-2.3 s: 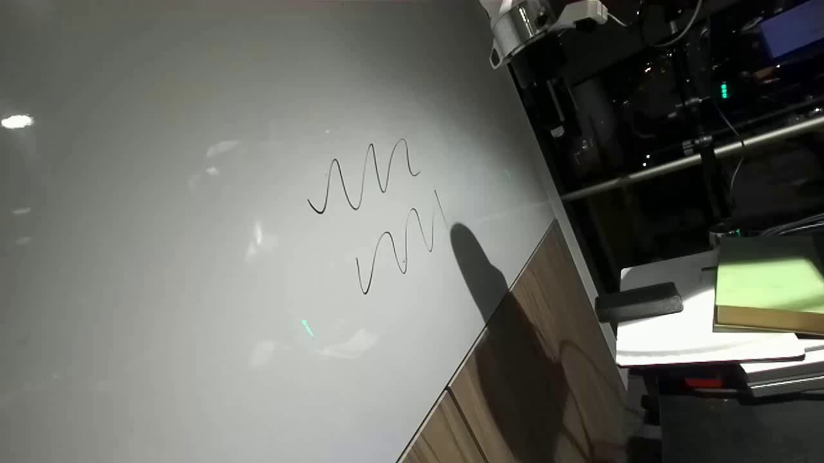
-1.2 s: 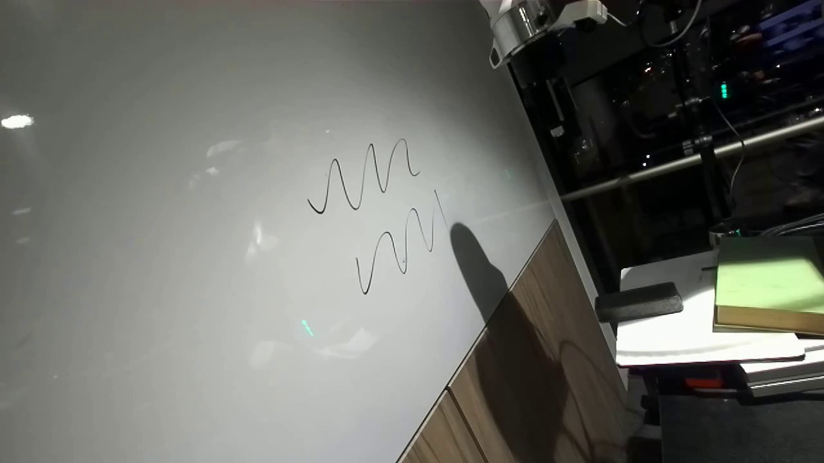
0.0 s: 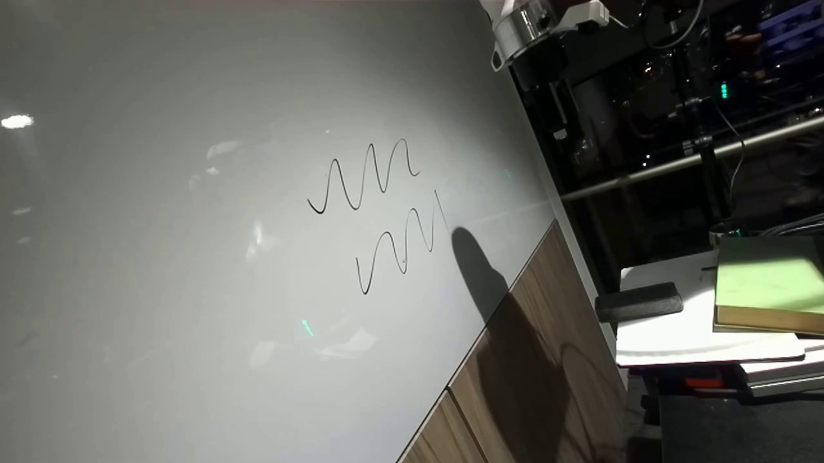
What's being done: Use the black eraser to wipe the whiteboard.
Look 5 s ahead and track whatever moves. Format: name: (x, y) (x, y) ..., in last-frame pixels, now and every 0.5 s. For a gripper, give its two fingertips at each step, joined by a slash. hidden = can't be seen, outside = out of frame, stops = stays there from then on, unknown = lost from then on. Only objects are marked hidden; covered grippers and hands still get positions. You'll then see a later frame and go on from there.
black eraser: (639, 304) (639, 304) (639, 304) (639, 304) (639, 304) (639, 304) (638, 303) (634, 299) (587, 273) (541, 248) (491, 215)
gripper: (579, 139)/(571, 151) (591, 172)/(589, 186) (594, 204)/(593, 221) (614, 230)/(617, 251) (619, 261)/(624, 286) (631, 278)/(639, 305) (636, 277)/(644, 305) (641, 288)/(647, 306) (631, 293)/(636, 309) (563, 254)/(561, 267) (488, 200)/(480, 208)

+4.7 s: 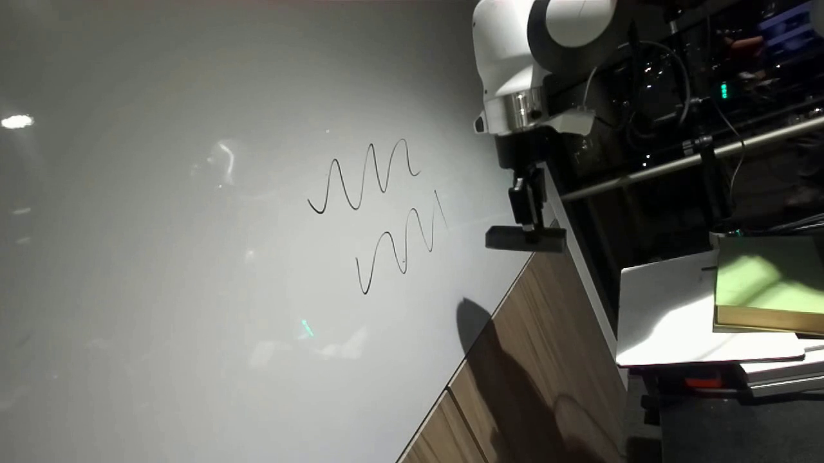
black eraser: (525, 239) (474, 202) (422, 166) (383, 141) (400, 180) (417, 209) (435, 232) (453, 254) (435, 242) (422, 231) (414, 186)
gripper: (538, 232)/(534, 243) (468, 190)/(458, 197) (407, 152)/(392, 155) (399, 141)/(384, 146) (415, 179)/(402, 187) (430, 210)/(418, 218) (456, 247)/(446, 258) (468, 258)/(459, 271) (445, 243)/(435, 255) (435, 234)/(424, 246) (426, 187)/(415, 197)

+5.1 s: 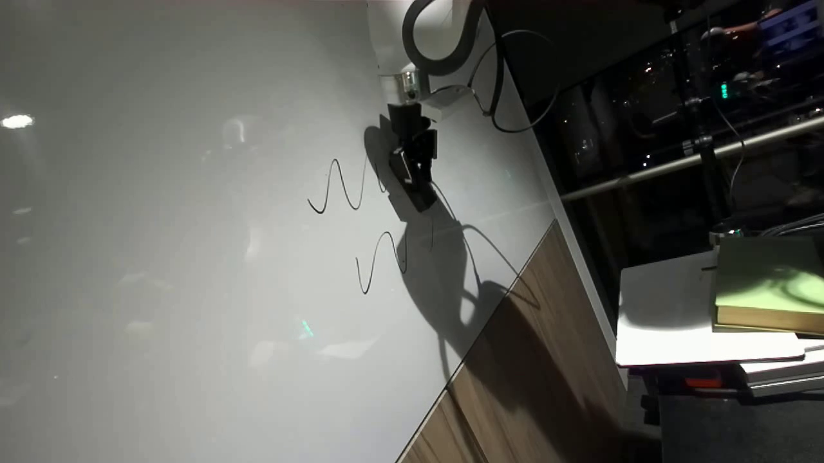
black eraser: (413, 180) (408, 155) (400, 134) (340, 164) (319, 177) (291, 183) (297, 190) (330, 177) (383, 159) (417, 155) (428, 172)
gripper: (426, 181)/(415, 192) (427, 149)/(417, 159) (414, 137)/(402, 146) (358, 171)/(341, 180) (341, 187)/(322, 196) (317, 196)/(294, 206) (320, 198)/(301, 209) (348, 182)/(331, 193) (403, 158)/(390, 168) (429, 152)/(418, 161) (441, 175)/(432, 185)

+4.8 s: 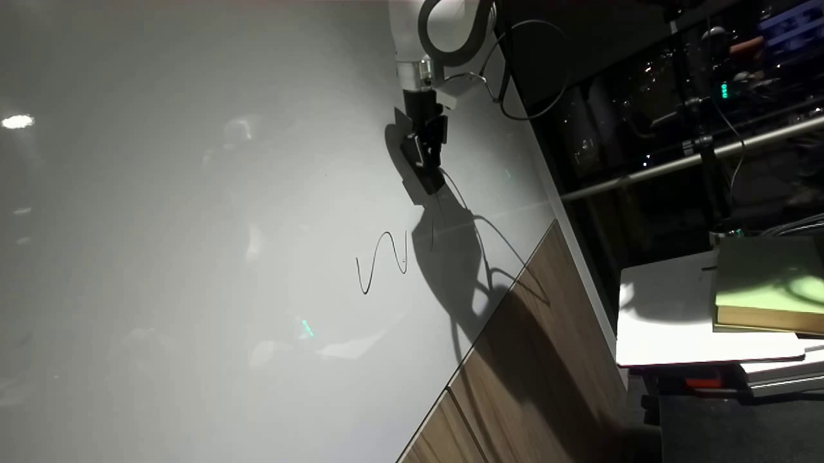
black eraser: (422, 165) (436, 183) (439, 206) (440, 233) (412, 284) (370, 290) (354, 283) (388, 270) (429, 243) (448, 227) (461, 214)
gripper: (435, 165)/(425, 175) (447, 183)/(438, 193) (451, 187)/(442, 196) (452, 233)/(443, 244) (426, 284)/(416, 299) (387, 289)/(375, 305) (366, 279)/(352, 296) (401, 268)/(391, 284) (439, 241)/(430, 255) (469, 217)/(462, 229) (474, 213)/(467, 224)

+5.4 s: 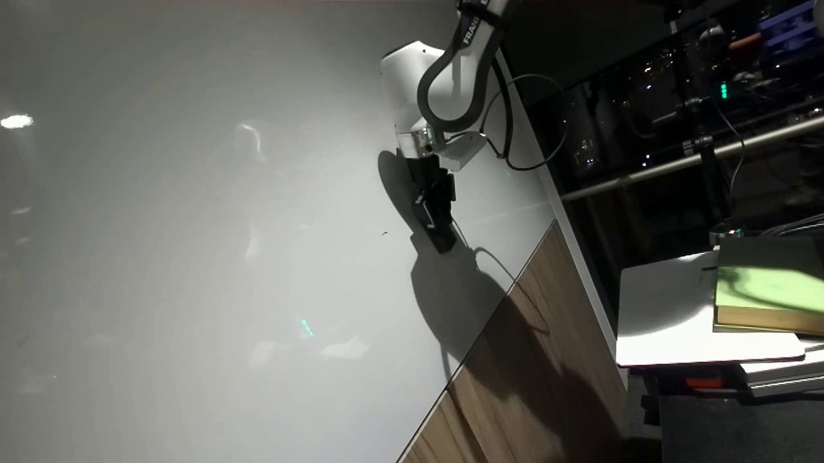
black eraser: (435, 224) (389, 222) (381, 221) (385, 216) (392, 214) (441, 233) (519, 243) (607, 262) (642, 265) (660, 270) (654, 273)
gripper: (446, 223)/(437, 235) (401, 224)/(388, 236) (396, 223)/(384, 235) (400, 218)/(388, 230) (407, 213)/(396, 226) (445, 230)/(437, 244) (531, 237)/(529, 251) (622, 255)/(628, 271) (650, 255)/(659, 271) (664, 259)/(673, 276) (668, 262)/(677, 278)

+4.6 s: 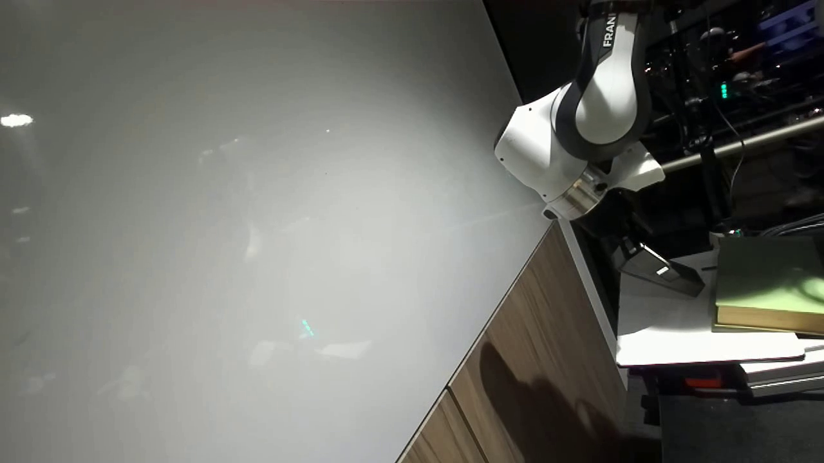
black eraser: (663, 271) (651, 273) (640, 275) (637, 278) (642, 280) (638, 298) (636, 306) stops
gripper: (665, 260)/(675, 276) (665, 263)/(673, 279) (631, 264)/(633, 280) (647, 266)/(649, 283) (652, 268)/(656, 285) (651, 261)/(656, 291) (649, 264)/(655, 292) (632, 259)/(651, 277) (597, 267)/(625, 282) (588, 284)/(619, 301) (592, 292)/(623, 310)

